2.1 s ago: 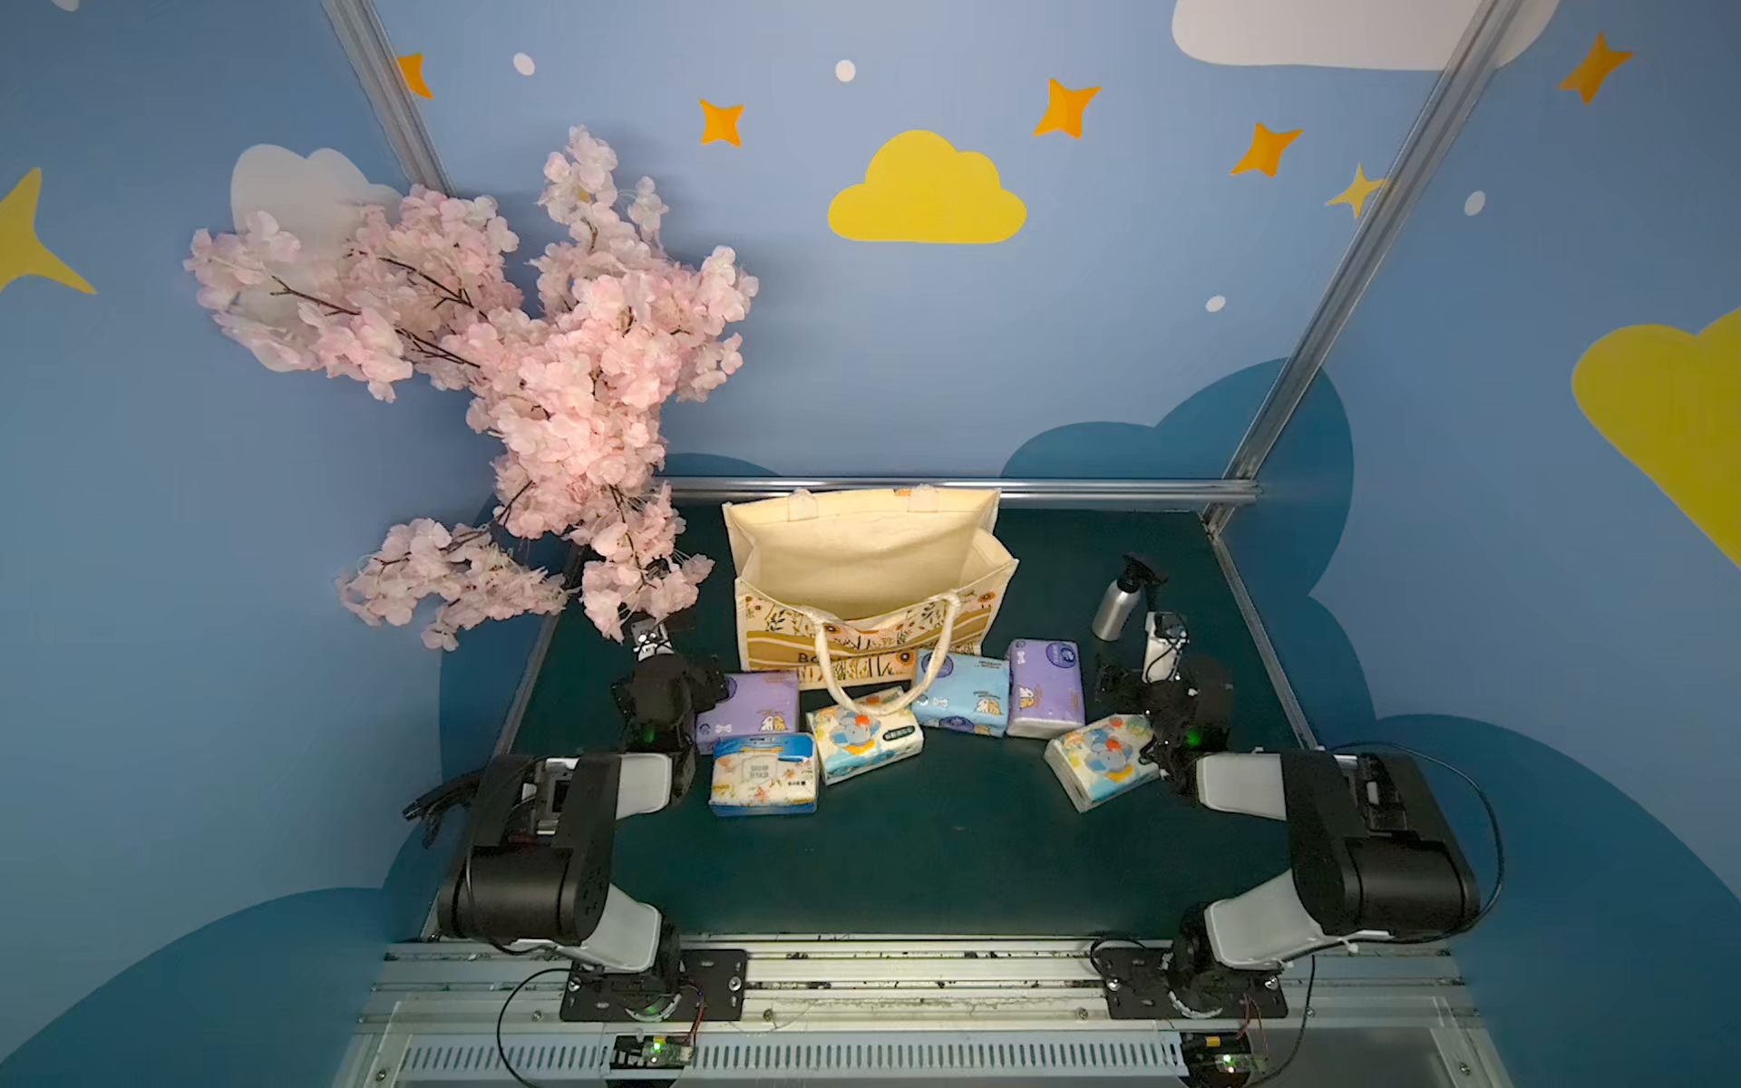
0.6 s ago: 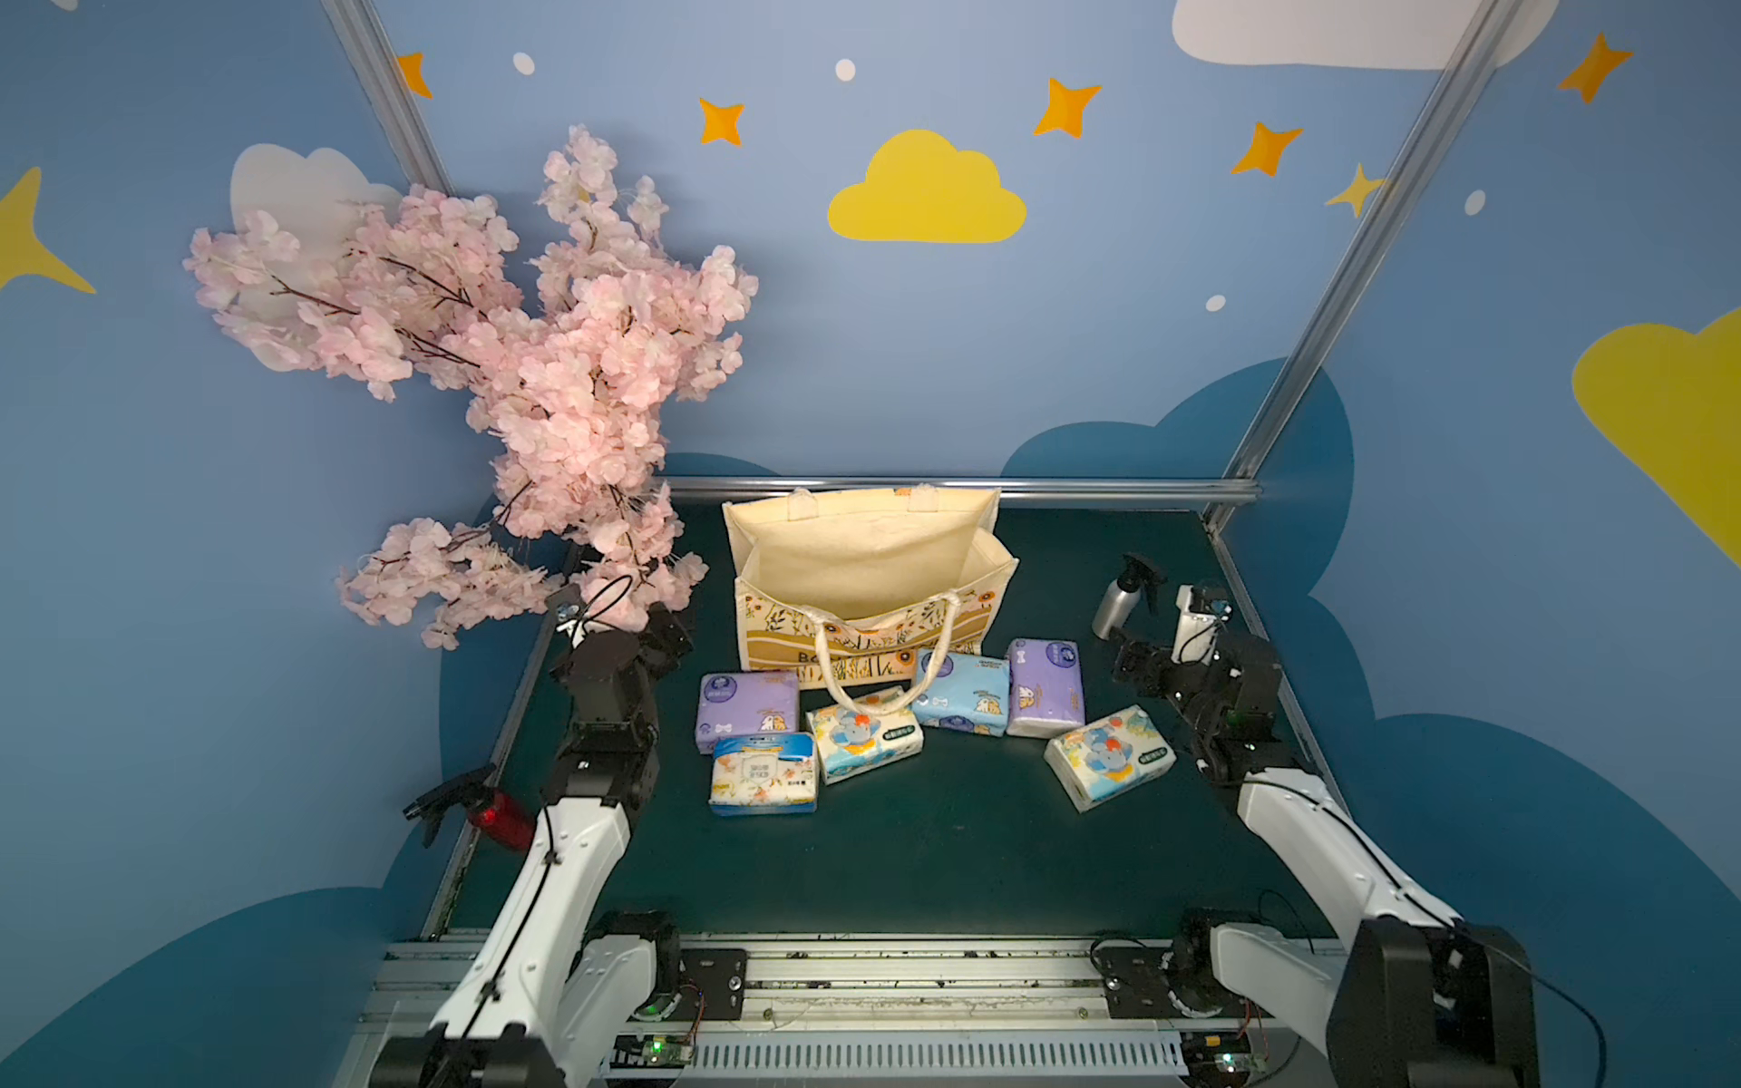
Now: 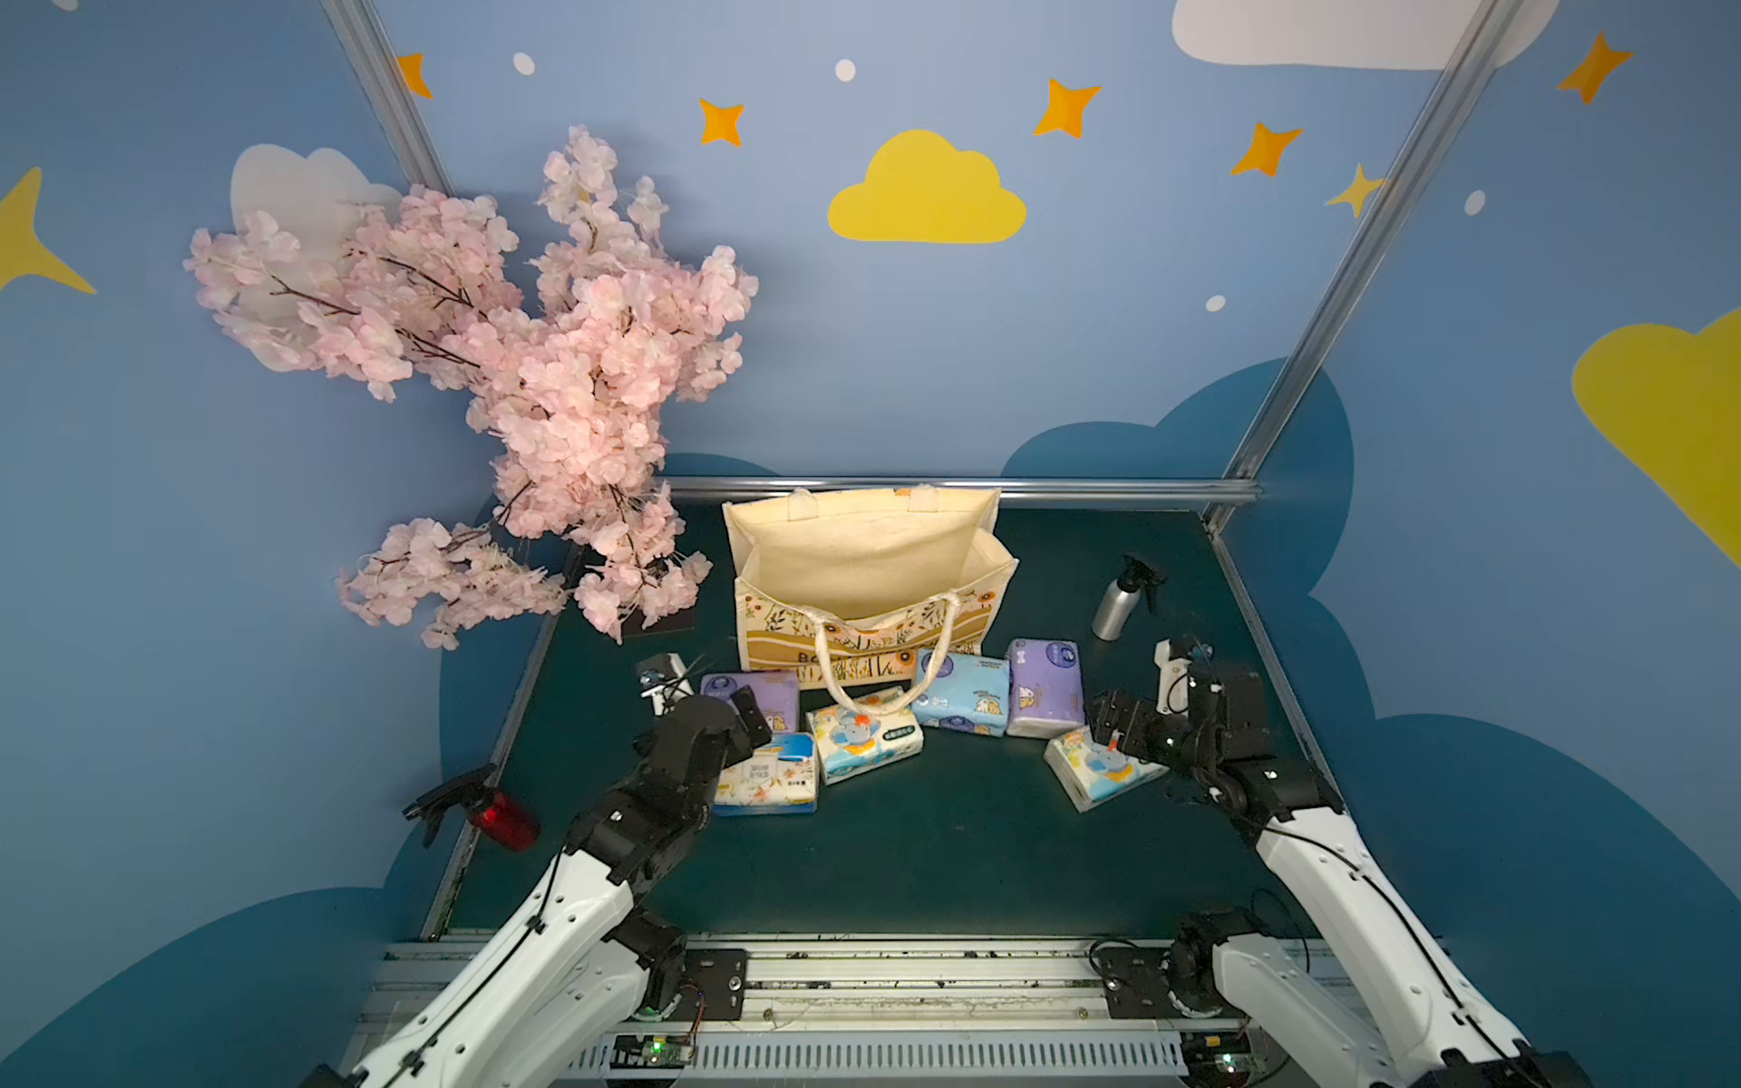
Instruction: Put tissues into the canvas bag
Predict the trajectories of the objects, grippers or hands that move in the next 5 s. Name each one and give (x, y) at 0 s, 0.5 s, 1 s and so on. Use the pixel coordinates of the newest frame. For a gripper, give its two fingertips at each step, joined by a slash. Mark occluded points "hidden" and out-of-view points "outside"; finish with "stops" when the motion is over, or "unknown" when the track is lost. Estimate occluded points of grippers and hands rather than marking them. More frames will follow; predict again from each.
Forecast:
left gripper: (751, 688)/(767, 734) (919, 734)/(919, 781) (1062, 748)/(1051, 797) (1097, 743)/(1080, 786) (1102, 734)/(1086, 769) (1120, 745)/(1103, 787) (1114, 740)/(1102, 778) (1089, 735)/(1087, 773) (1106, 741)/(1100, 777) (1120, 734)/(1115, 764) (1103, 725)/(1097, 755)
right gripper: (1096, 699)/(1096, 743) (1142, 748)/(1129, 786) (1133, 762)/(1140, 797) (1126, 755)/(1140, 794) (1123, 737)/(1140, 779) (1123, 729)/(1142, 775) (1120, 741)/(1139, 784) (1113, 745)/(1131, 786) (1102, 738)/(1123, 778) (1103, 729)/(1121, 769) (1104, 716)/(1127, 754)

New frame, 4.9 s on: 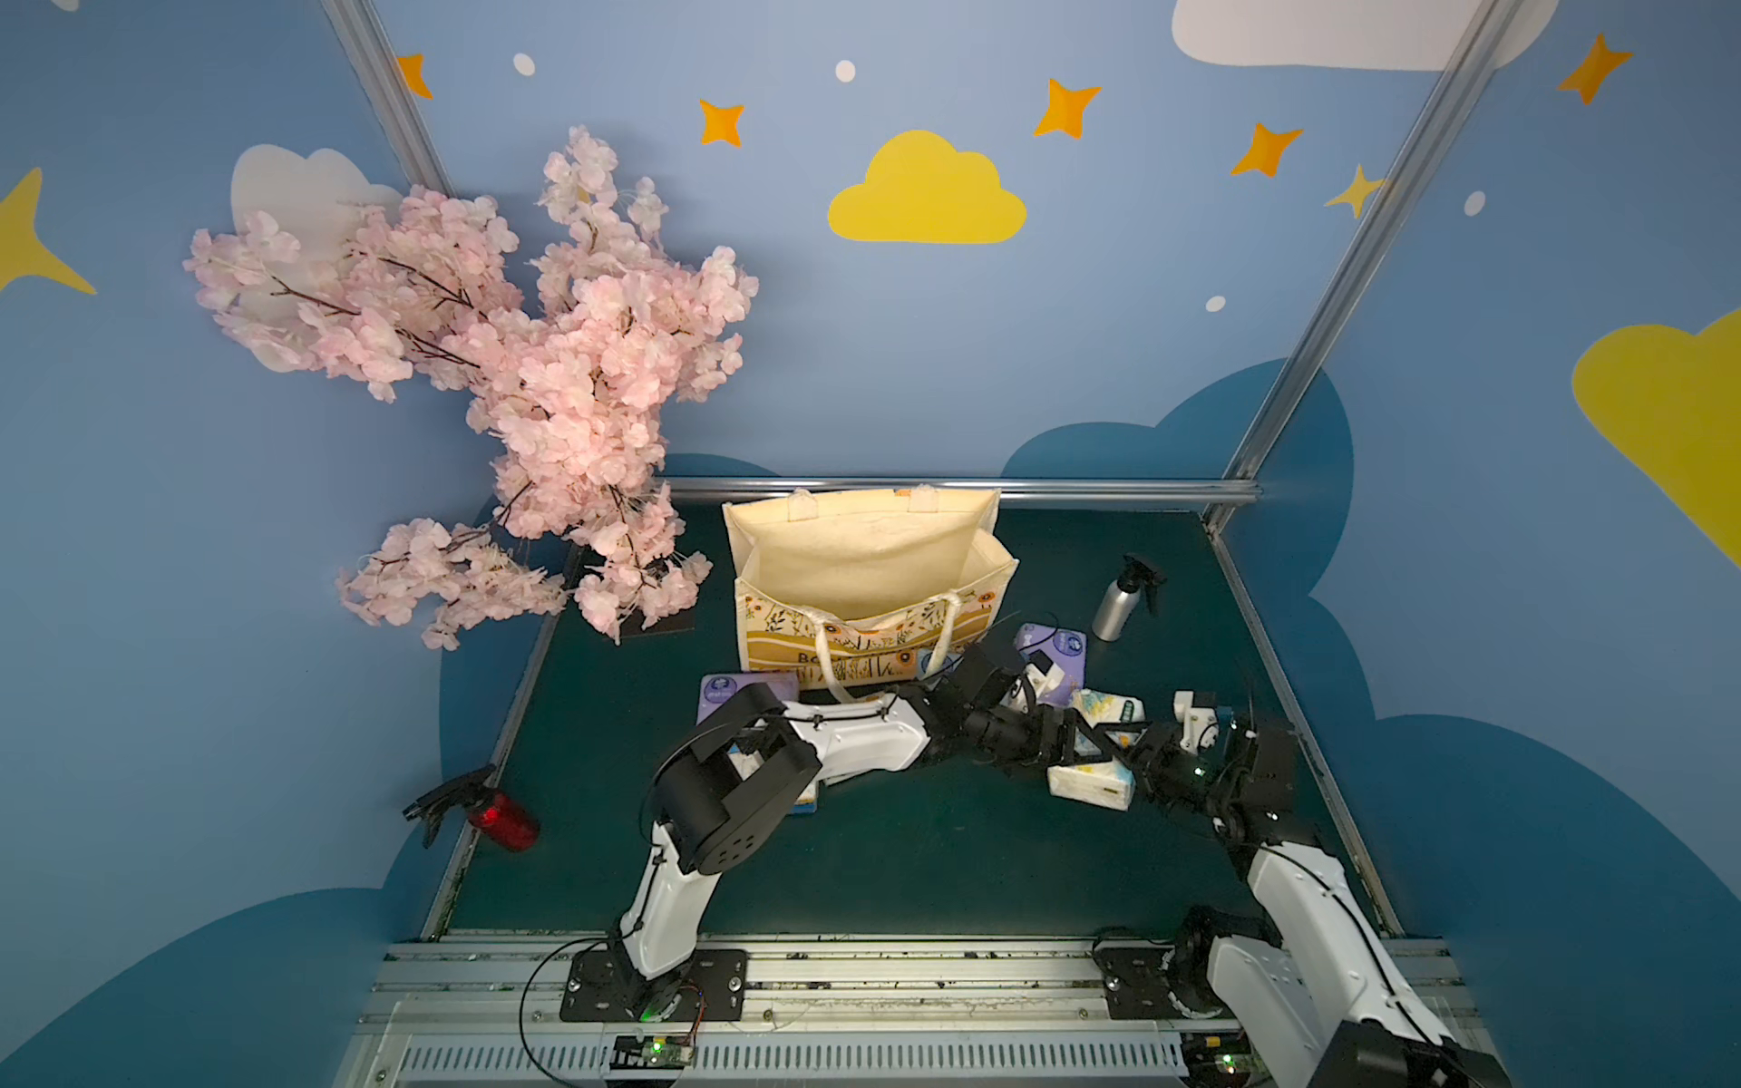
colorful floral tissue pack: (1096, 751) (1127, 685) (1097, 608) (997, 514) (944, 489) (936, 514) (928, 539) (925, 551) (925, 554) (923, 556) (889, 585)
left gripper: (1118, 734)/(1113, 762) (1044, 686)/(1033, 731) (926, 634)/(916, 692) (811, 602)/(814, 663) (774, 580)/(786, 638) (777, 554)/(789, 608) (780, 527)/(793, 578) (778, 518)/(790, 566) (774, 521)/(783, 566) (769, 523)/(778, 565) (757, 526)/(768, 563)
right gripper: (1099, 729)/(1121, 767) (1124, 665)/(1150, 703) (1089, 592)/(1118, 625) (985, 503)/(1011, 530) (930, 482)/(954, 505) (921, 510)/(944, 532) (912, 538)/(934, 558) (908, 557)/(930, 575) (906, 569)/(928, 586) (906, 573)/(928, 590) (908, 578)/(938, 601)

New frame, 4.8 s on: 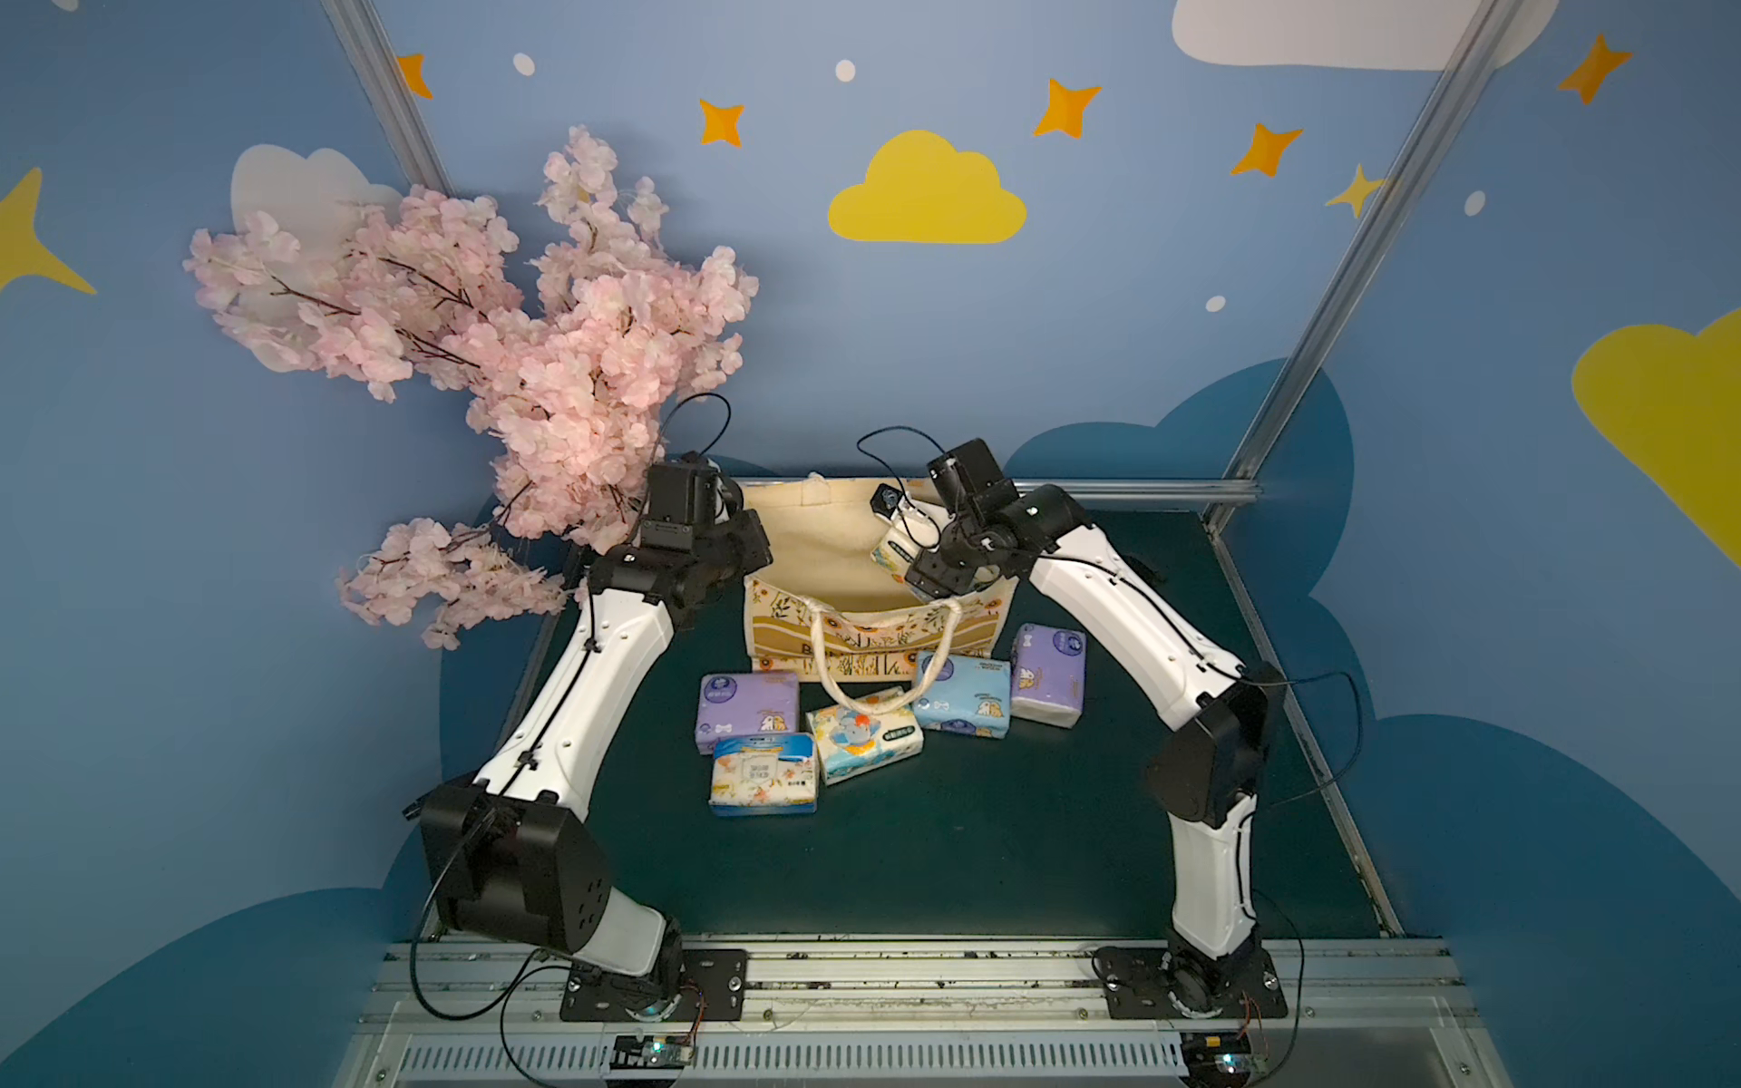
colorful floral tissue pack: (919, 560) (843, 623) (839, 621) (838, 620) hidden (838, 620) (838, 620) (838, 620) hidden hidden hidden
left gripper: (759, 525)/(770, 563) (754, 528)/(764, 563) (751, 525)/(760, 563) (766, 510)/(772, 559) (886, 577)/(880, 639) (980, 692)/(966, 755) (1023, 766)/(1001, 818) (1010, 756)/(983, 790) (992, 720)/(967, 748) (992, 713)/(970, 742) (1000, 710)/(982, 744)
right gripper: (906, 568)/(930, 590) (911, 593)/(949, 617) (914, 552)/(952, 577) (949, 531)/(985, 575) (1054, 597)/(1071, 646) (1103, 678)/(1102, 724) (1090, 718)/(1083, 760) (1043, 728)/(1052, 758) (1003, 720)/(1029, 750) (993, 712)/(1019, 744) (1009, 717)/(1030, 748)

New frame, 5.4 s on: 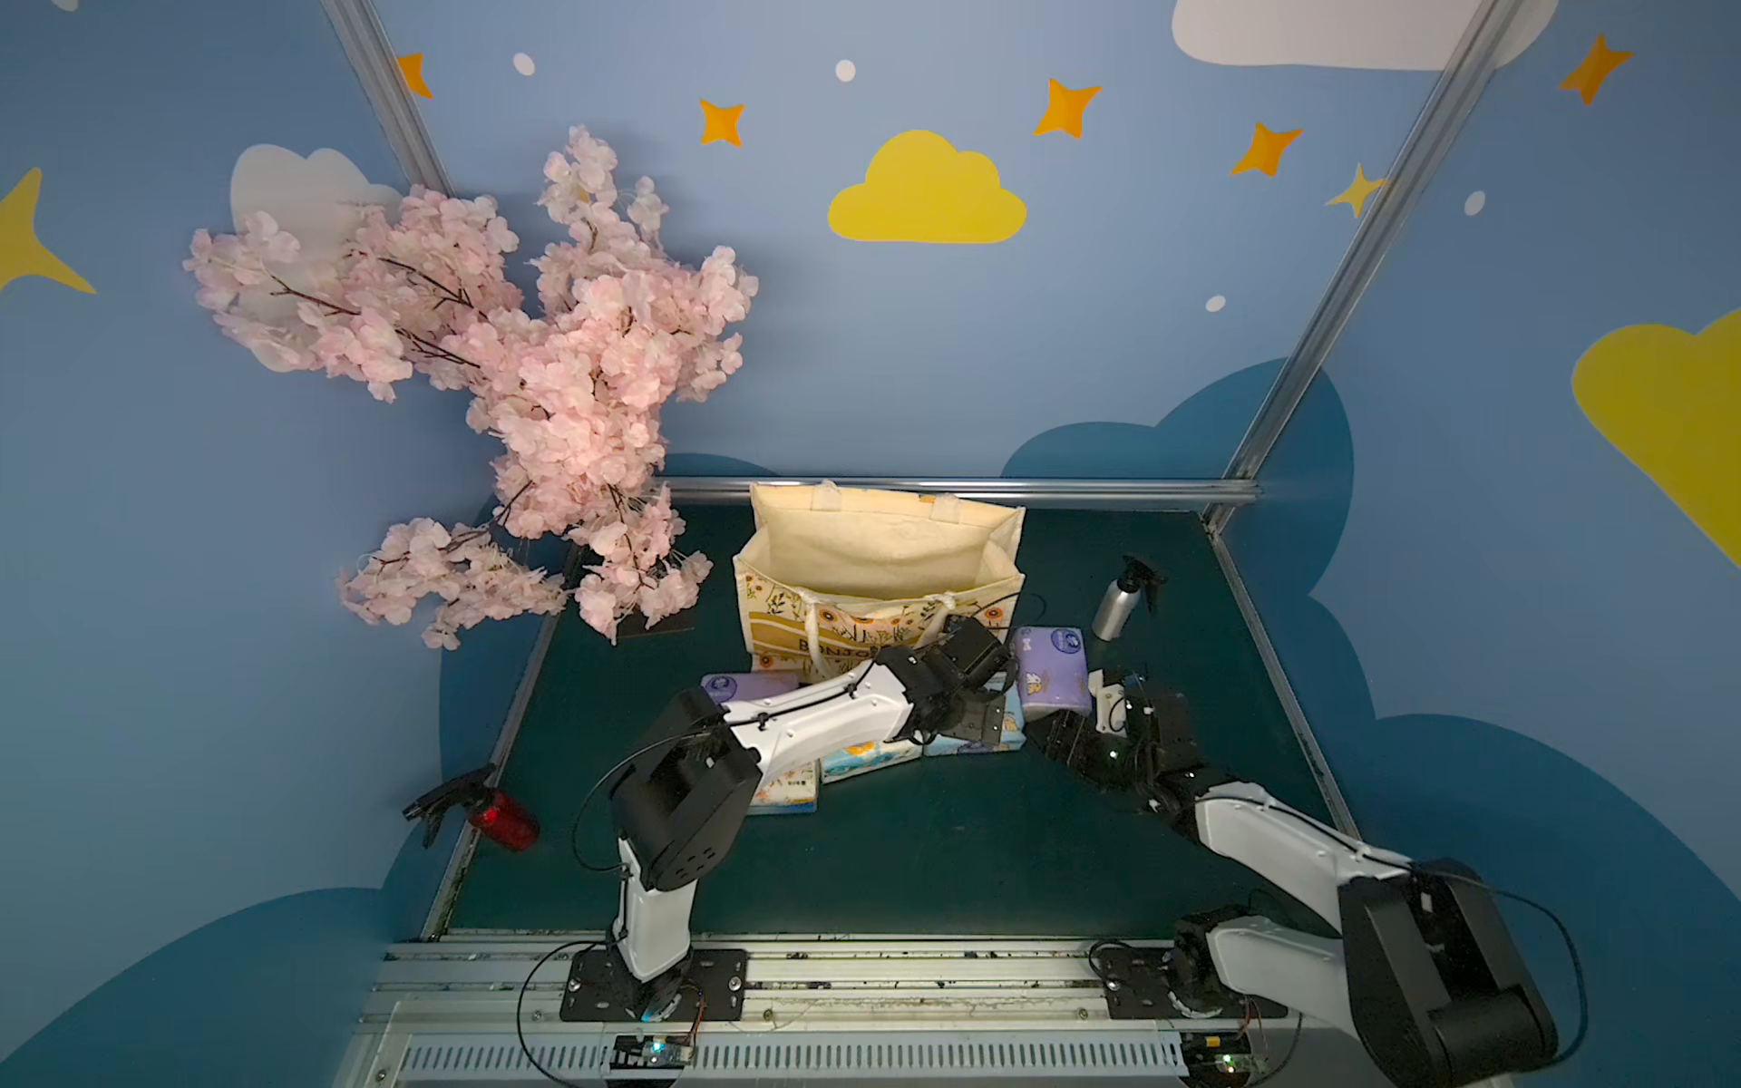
light blue tissue pack: (974, 715) (972, 718) (987, 743) (1008, 770) (1009, 777) (1009, 780) (1014, 776) (1020, 758) (1029, 732) (1053, 663) (1032, 562)
canvas tote bag: (879, 585) (877, 580) (879, 583) (879, 585) (879, 585) (879, 585) (879, 585) (876, 582) (871, 579) (866, 593) (859, 628)
colorful floral tissue pack: (865, 737) (864, 739) (862, 743) (862, 743) (862, 743) (862, 743) (862, 743) (862, 743) (862, 743) (862, 743) (864, 774)
left gripper: (1006, 707)/(993, 745) (999, 708)/(988, 745) (1013, 725)/(1001, 766) (1018, 732)/(1004, 776) (1012, 733)/(998, 773) (1025, 745)/(1011, 780) (1030, 739)/(1016, 772) (1023, 718)/(1011, 753) (1007, 691)/(996, 730) (938, 671)/(921, 729) (868, 683)/(851, 751)
right gripper: (1026, 724)/(1042, 753) (999, 715)/(1024, 749) (1011, 737)/(1035, 771) (1032, 766)/(1054, 799) (1037, 766)/(1059, 799) (1026, 757)/(1053, 792) (1035, 757)/(1060, 793) (1043, 747)/(1067, 782) (1052, 729)/(1078, 764) (1080, 665)/(1108, 702) (1059, 560)/(1089, 594)

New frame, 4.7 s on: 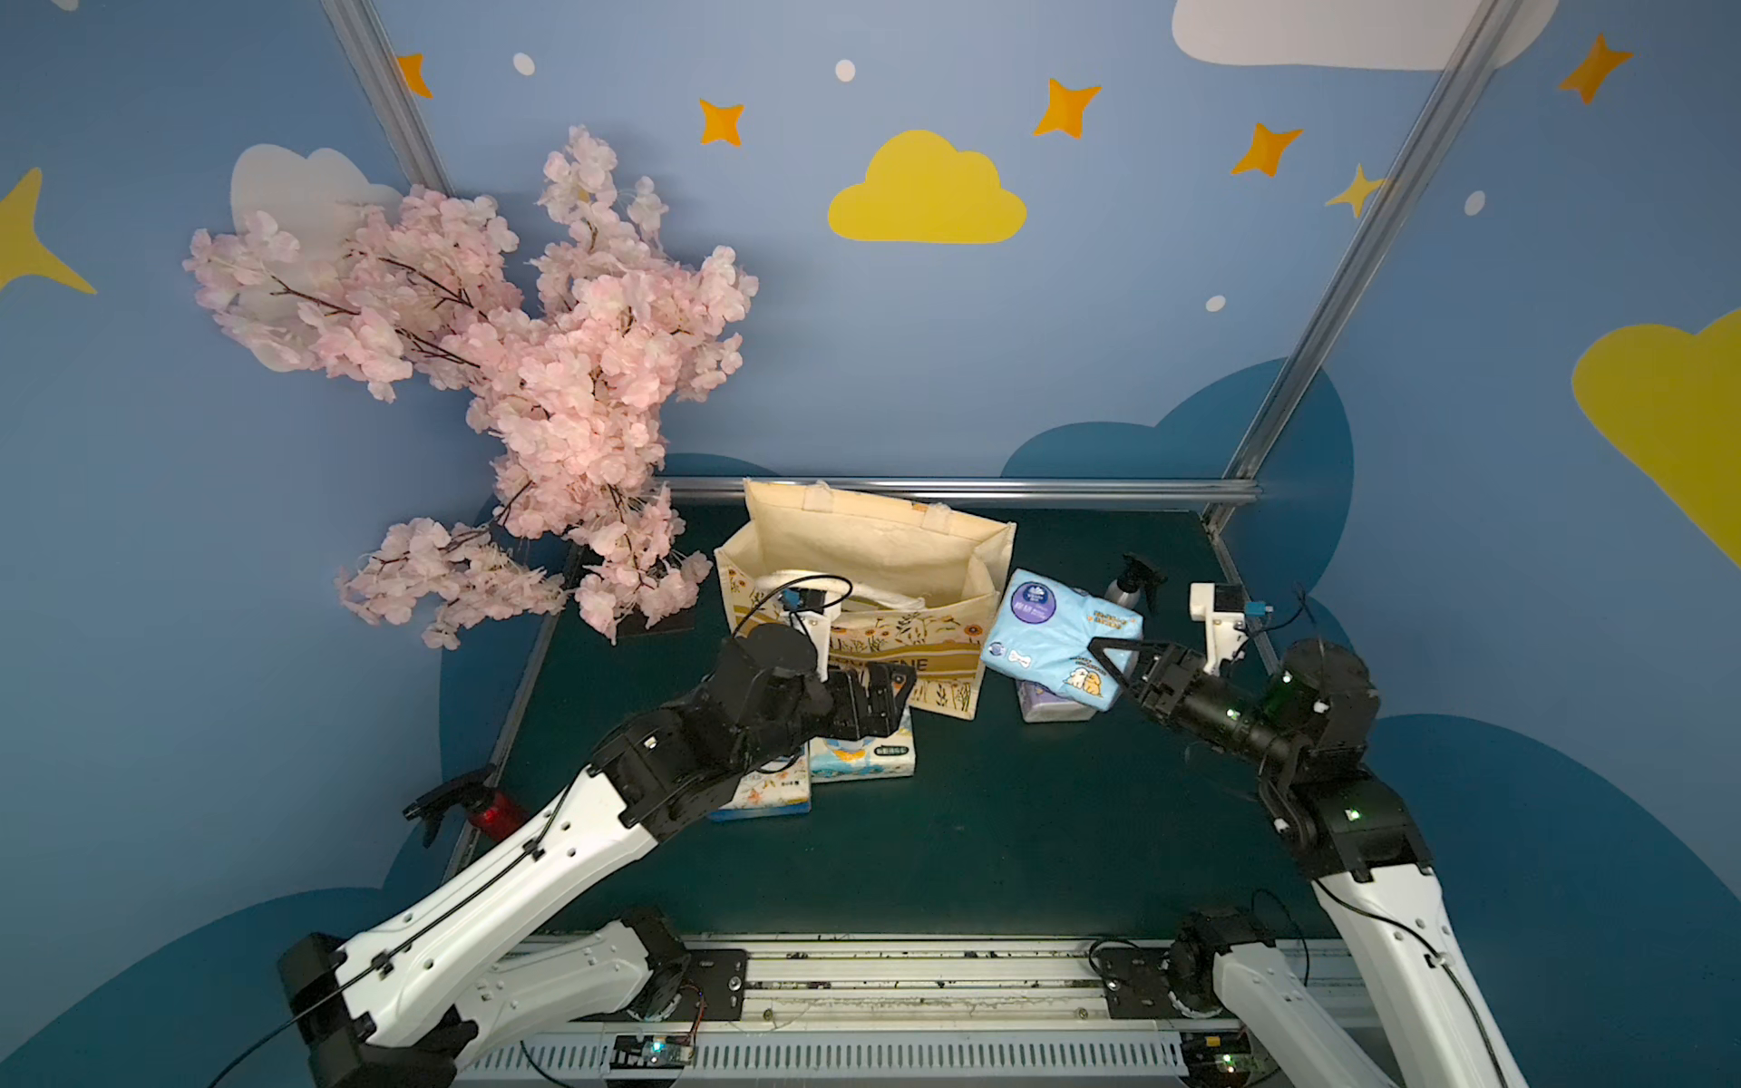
light blue tissue pack: (1061, 639) (1008, 538) (910, 542) (901, 590) hidden hidden hidden (892, 675) hidden hidden hidden
canvas tote bag: (865, 598) (857, 636) (857, 636) (859, 636) (862, 636) (860, 636) (860, 636) (860, 634) (860, 622) stops
colorful floral tissue pack: (862, 743) (865, 783) (866, 784) (869, 785) (873, 786) (873, 786) (873, 786) hidden (873, 786) stops
left gripper: (914, 666)/(895, 732) (856, 691)/(840, 758) (864, 714)/(852, 775) (859, 762)/(854, 816) (862, 780)/(862, 835) (854, 787)/(852, 843) (903, 807)/(899, 866) (1050, 775)/(1040, 827) (1086, 716)/(1067, 751) (1085, 687)/(1067, 719) (1085, 705)/(1069, 743)
right gripper: (1091, 642)/(1118, 680) (1034, 534)/(1064, 566) (927, 529)/(954, 553) (905, 577)/(930, 601) (880, 618)/(912, 650) (910, 582)/(949, 625) (1047, 579)/(1062, 635) (1139, 654)/(1133, 696) (1134, 678)/(1133, 711) (1102, 665)/(1109, 698) (1090, 681)/(1104, 716)

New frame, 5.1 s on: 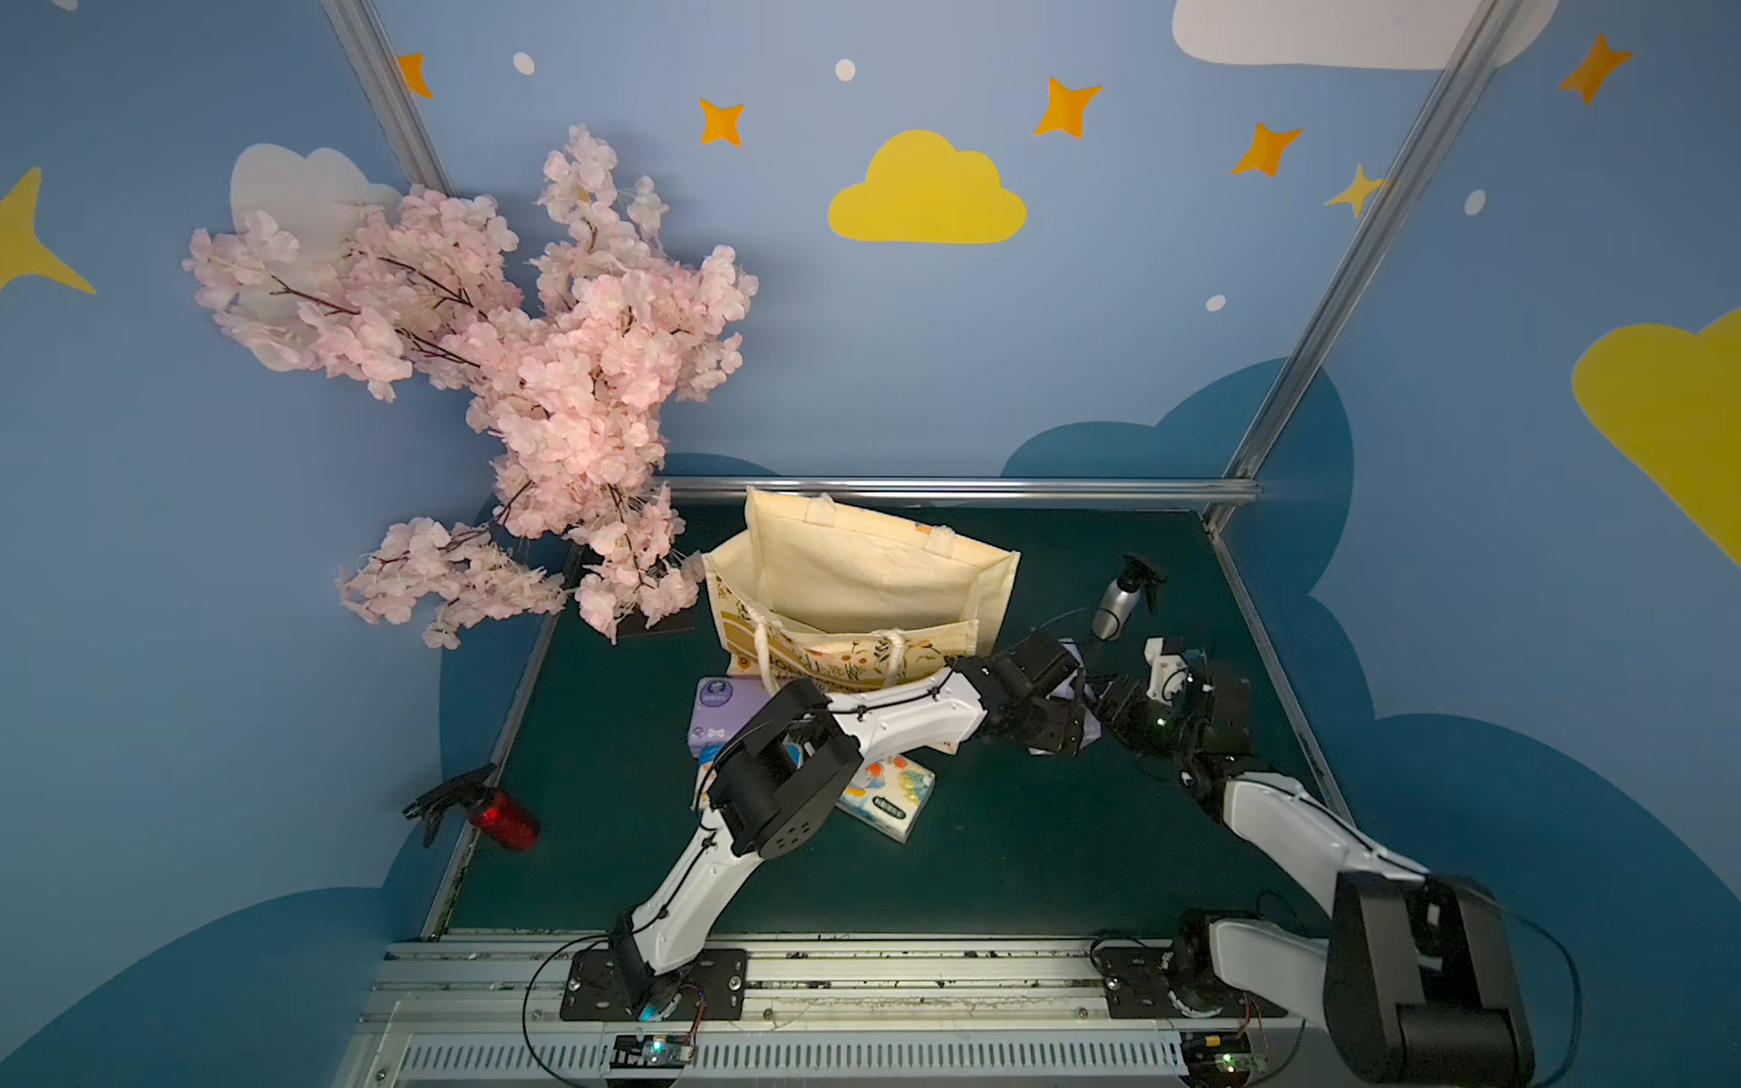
purple tissue pack: (1058, 699) (1063, 747) (1062, 757) (1062, 762) (1066, 762) (1066, 752) (1068, 745) (1098, 707) (1126, 640) (1048, 596) (944, 558)
left gripper: (1085, 713)/(1069, 753) (1089, 749)/(1071, 794) (1069, 738)/(1054, 780) (1067, 734)/(1053, 776) (1083, 743)/(1067, 775) (1084, 730)/(1070, 763) (1079, 723)/(1062, 759) (1059, 714)/(1043, 754) (1029, 728)/(1011, 782) (944, 711)/(932, 772) (845, 685)/(843, 752)
right gripper: (1088, 688)/(1104, 724) (1094, 741)/(1111, 776) (1081, 745)/(1103, 777) (1068, 740)/(1096, 774) (1065, 731)/(1095, 766) (1073, 730)/(1099, 765) (1079, 732)/(1104, 765) (1107, 698)/(1131, 730) (1136, 632)/(1163, 669) (1056, 587)/(1084, 619) (949, 548)/(976, 574)

